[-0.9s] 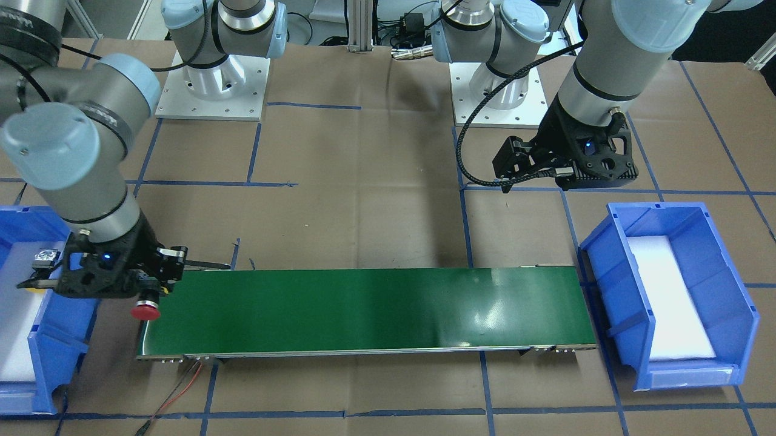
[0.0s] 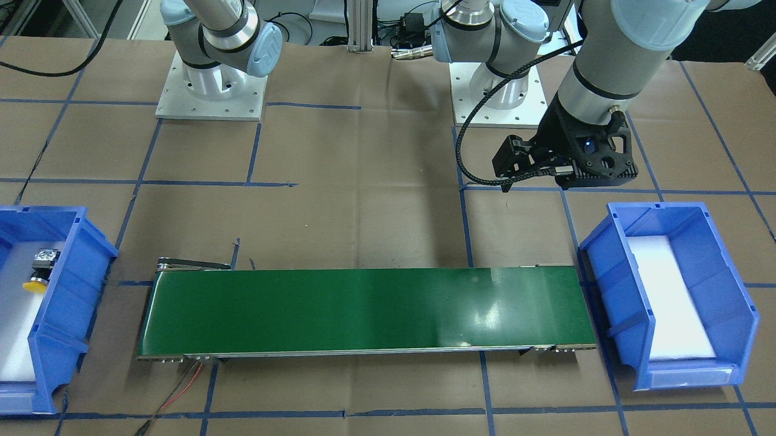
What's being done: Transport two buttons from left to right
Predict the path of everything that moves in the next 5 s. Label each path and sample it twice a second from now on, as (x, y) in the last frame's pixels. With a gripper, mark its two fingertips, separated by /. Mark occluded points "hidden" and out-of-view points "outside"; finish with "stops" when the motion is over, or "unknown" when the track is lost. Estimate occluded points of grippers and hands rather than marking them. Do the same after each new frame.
robot's right gripper: outside (6, 328)/outside (34, 328)/(11, 328) (43, 332)/(10, 333) (24, 325)/outside outside (104, 269)/(29, 283) (250, 230)/(184, 232) (255, 183)/(193, 185) (240, 176)/(178, 177) (239, 175)/(177, 175)

